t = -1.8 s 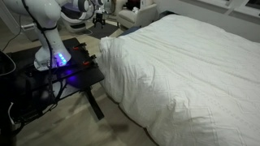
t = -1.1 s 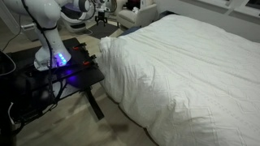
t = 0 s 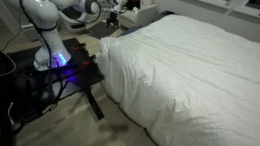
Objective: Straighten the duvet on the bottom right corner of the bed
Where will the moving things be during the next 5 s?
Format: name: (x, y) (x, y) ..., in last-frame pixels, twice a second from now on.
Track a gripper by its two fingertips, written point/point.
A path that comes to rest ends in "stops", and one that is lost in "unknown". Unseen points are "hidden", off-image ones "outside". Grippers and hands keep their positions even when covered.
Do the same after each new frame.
gripper: (113, 29)/(108, 28) (113, 30)/(107, 29) (117, 30)/(111, 29) (117, 33)/(111, 32) (115, 35)/(109, 33) (115, 35)/(109, 33) (116, 35)/(110, 33) (120, 38)/(114, 37) (117, 43)/(111, 42) (112, 46)/(110, 46) (104, 47)/(104, 47)

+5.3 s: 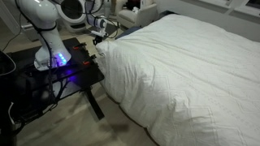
gripper: (96, 49)/(96, 49) (90, 52)/(90, 52) (100, 43)/(100, 43) (104, 32)/(104, 32) (101, 32)/(101, 32) (104, 35)/(100, 34) (107, 35)/(100, 34) (106, 39)/(99, 38) (106, 41)/(99, 40) (107, 43)/(100, 42) (109, 46)/(103, 45)

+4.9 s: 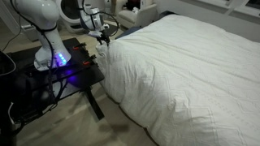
gripper: (108, 45)/(102, 44) (109, 48)/(105, 47) (103, 50)/(103, 50) (102, 49)/(102, 49) (97, 47)/(97, 47) (95, 49)/(95, 49) (94, 48)/(94, 48) (93, 47)/(93, 47) (93, 45)/(93, 45) (93, 44)/(93, 44) (82, 38)/(78, 37)

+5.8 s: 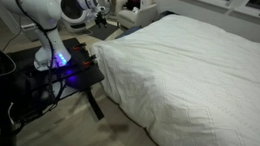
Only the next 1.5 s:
gripper: (106, 28)/(100, 28) (117, 22)/(113, 22) (122, 18)/(120, 19) (124, 18)/(122, 18)

